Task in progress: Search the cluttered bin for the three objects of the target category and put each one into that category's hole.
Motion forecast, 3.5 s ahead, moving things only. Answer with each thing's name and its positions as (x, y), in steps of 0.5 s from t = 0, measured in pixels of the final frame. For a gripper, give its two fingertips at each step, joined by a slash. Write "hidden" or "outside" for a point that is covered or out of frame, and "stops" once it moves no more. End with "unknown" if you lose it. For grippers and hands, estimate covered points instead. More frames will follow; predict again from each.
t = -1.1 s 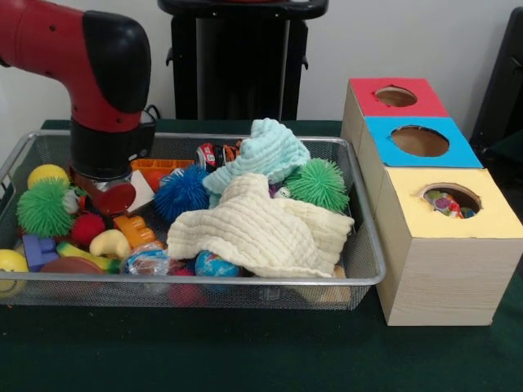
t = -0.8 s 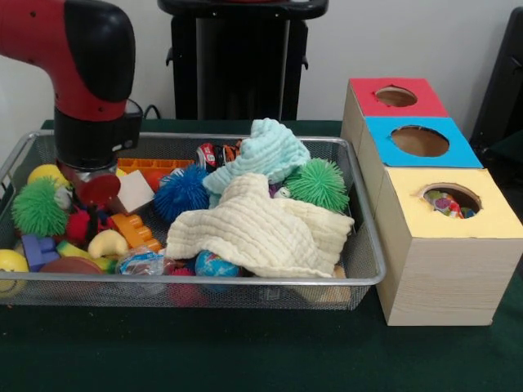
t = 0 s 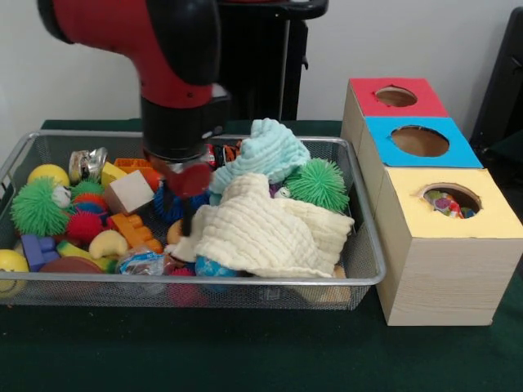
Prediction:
cream cloth: (266, 230) (305, 231) (297, 230) (293, 232) stops
light blue cloth: (259, 160) (254, 177) (247, 173) stops
green spiky ball: (317, 186) (319, 181) (311, 174) stops
toy hamburger: (192, 240) (193, 240) (193, 240) (180, 238) (173, 237) stops
toy croissant: (108, 244) (108, 244) (108, 244) (101, 244) (96, 243) stops
gripper: (206, 230)/(192, 213) (270, 244)/(260, 225) (232, 244)/(227, 225) (182, 205)/(180, 185) (148, 153)/(149, 131) (86, 171)/(88, 150) (64, 194)/(65, 173) (80, 208)/(79, 187)

